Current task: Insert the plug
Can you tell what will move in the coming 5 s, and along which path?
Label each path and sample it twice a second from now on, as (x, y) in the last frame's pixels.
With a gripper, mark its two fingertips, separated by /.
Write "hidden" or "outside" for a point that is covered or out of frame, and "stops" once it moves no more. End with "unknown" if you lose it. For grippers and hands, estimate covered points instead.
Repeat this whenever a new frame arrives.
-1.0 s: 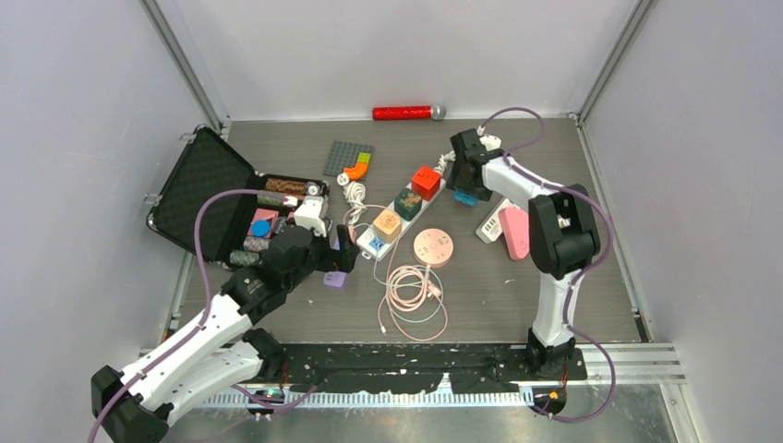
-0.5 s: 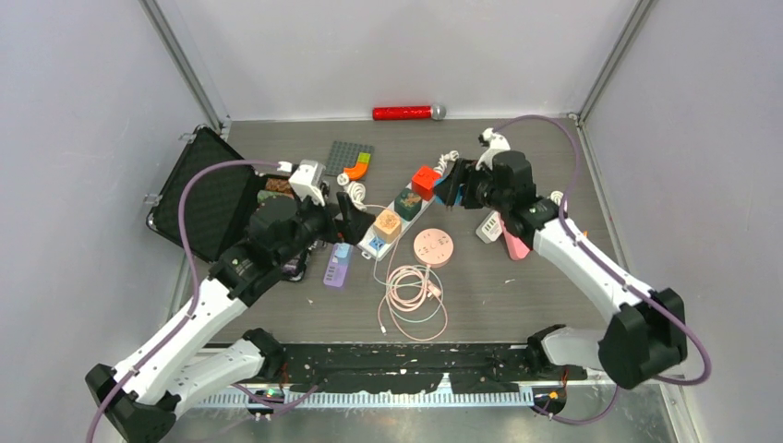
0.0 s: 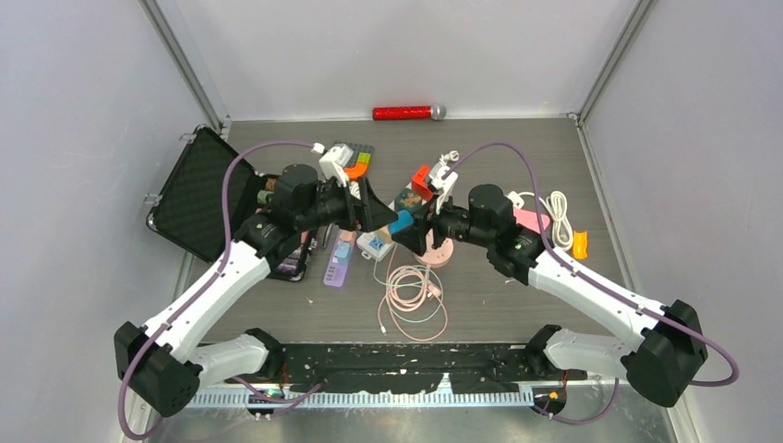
blue plug: (400, 223) (398, 230) (400, 236) (402, 242) (406, 246) (413, 245) (420, 244) (428, 245) stops
robot's left gripper: (375, 211)/(396, 215) (388, 235)/(400, 236) (395, 243)/(396, 243) (389, 239)/(391, 239) (411, 235)/(414, 235) (419, 235)/(422, 233) (418, 239)/(420, 237) (426, 240)/(429, 239) stops
robot's right gripper: (394, 235)/(409, 216) (389, 247)/(402, 224) (386, 254)/(399, 226) (404, 242)/(430, 215) (464, 236)/(498, 244) (488, 237)/(522, 250) stops

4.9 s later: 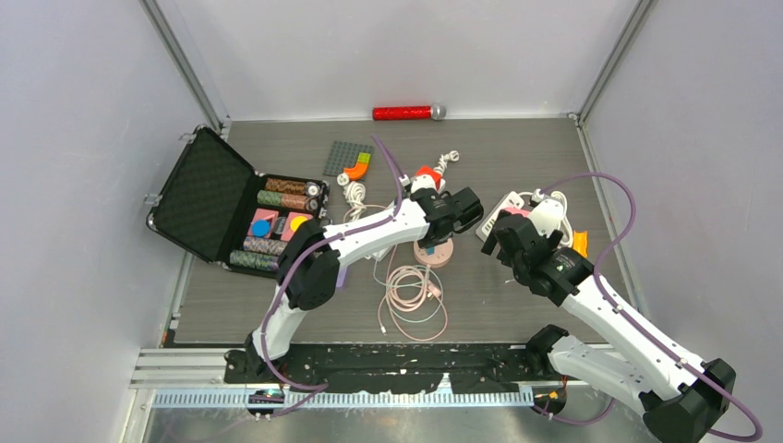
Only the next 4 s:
robot's left gripper: (427, 239)/(430, 238) (426, 241)/(429, 240) (427, 242)/(429, 241) (425, 244)/(428, 243) (410, 250)/(434, 244) (388, 227)/(426, 219) (334, 230)/(375, 236) (265, 239)/(308, 243) (227, 251)/(263, 253)
robot's right gripper: (493, 240)/(527, 253) (493, 240)/(527, 254) (493, 240)/(527, 254) (496, 240)/(530, 253) (496, 240)/(532, 255) (496, 236)/(534, 250) (507, 220)/(548, 231) (554, 207)/(599, 222) (638, 228)/(681, 249)

